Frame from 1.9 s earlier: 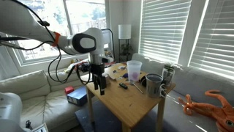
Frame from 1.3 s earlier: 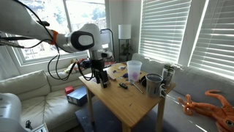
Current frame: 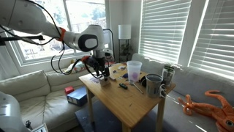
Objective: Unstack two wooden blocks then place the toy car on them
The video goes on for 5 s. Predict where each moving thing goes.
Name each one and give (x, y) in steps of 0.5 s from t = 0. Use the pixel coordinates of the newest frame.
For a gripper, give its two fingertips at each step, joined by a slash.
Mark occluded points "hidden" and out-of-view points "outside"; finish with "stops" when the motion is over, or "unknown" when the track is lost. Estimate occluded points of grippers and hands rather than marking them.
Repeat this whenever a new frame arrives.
thick wooden block: (105, 80) (105, 80) (105, 80) (106, 78) (107, 79) (107, 83) (108, 88) stops
gripper: (106, 80)/(99, 76) (106, 81)/(102, 78) (106, 82)/(103, 80) (106, 81)/(104, 80) (109, 83)/(107, 81) (110, 88)/(108, 86) (109, 91)/(107, 89) (111, 89)/(105, 85) (106, 80)/(99, 75) (106, 81)/(99, 76) (107, 83)/(101, 78)

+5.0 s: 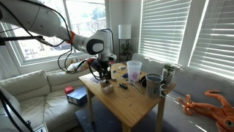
thin wooden block: (105, 82) (107, 80) (109, 77) (111, 76) (116, 80) (120, 85) (125, 90) (127, 96) (127, 96) (127, 96) (126, 94)
thin wooden block: (105, 84) (107, 81) (109, 79) (111, 78) (116, 82) (121, 87) (125, 92) (127, 99) stops
gripper: (107, 83)/(101, 78) (107, 84)/(104, 82) (108, 84)/(106, 82) (113, 77)/(110, 76) (114, 78)/(112, 76) (120, 85)/(117, 83) (127, 95)/(124, 92) (129, 100)/(125, 97) (132, 101)/(123, 94) (130, 99)/(125, 94) (127, 98)/(124, 96)

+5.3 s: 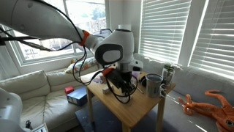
thin wooden block: (125, 92) (120, 89) (120, 89) (121, 91) (122, 91) stops
gripper: (127, 97)/(124, 94) (122, 92)/(120, 89) (120, 92)/(120, 89) (122, 93)/(123, 91) (123, 93)/(124, 90) (123, 93)/(125, 90) (123, 92)/(127, 88) (124, 94)/(131, 87) (123, 100)/(130, 92) (123, 101)/(130, 93) (122, 102)/(130, 94)

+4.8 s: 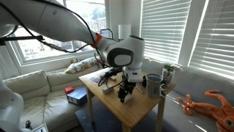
thin wooden block: (127, 99) (128, 100) (129, 102) (130, 103) (131, 102) (126, 99) (122, 97) (120, 96) stops
gripper: (123, 102)/(130, 94) (123, 103)/(130, 96) (126, 106)/(132, 98) (130, 107)/(131, 96) (130, 107)/(125, 96) (127, 102)/(119, 94) (126, 100)/(114, 95) (126, 98)/(113, 96) stops

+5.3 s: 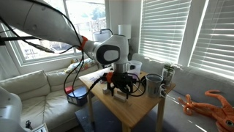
dark green toy car: hidden (123, 86) (123, 86) (123, 86) (123, 86) (123, 86) (123, 86) (123, 86) (123, 84) (122, 83) (119, 88)
gripper: (127, 98)/(114, 96) (128, 90)/(115, 87) (130, 80)/(119, 76) (131, 79)/(120, 76) (131, 79)/(118, 78) (130, 80)/(118, 82) (128, 83)/(118, 85) (124, 85)/(120, 86) (128, 83)/(124, 83) (124, 82)/(120, 82) (122, 87)/(118, 86)

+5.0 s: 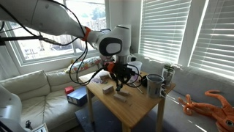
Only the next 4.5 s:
dark green toy car: (119, 88) (119, 92) (120, 92) (120, 93) (119, 93) (119, 93) (119, 93) stops
gripper: (122, 87)/(118, 86) (122, 91)/(119, 90) (124, 92)/(120, 90) (124, 92)/(120, 91) (123, 92)/(119, 91) (123, 93)/(119, 91) (123, 92)/(119, 90) (126, 91)/(116, 88) (128, 88)/(116, 84) (127, 84)/(115, 80)

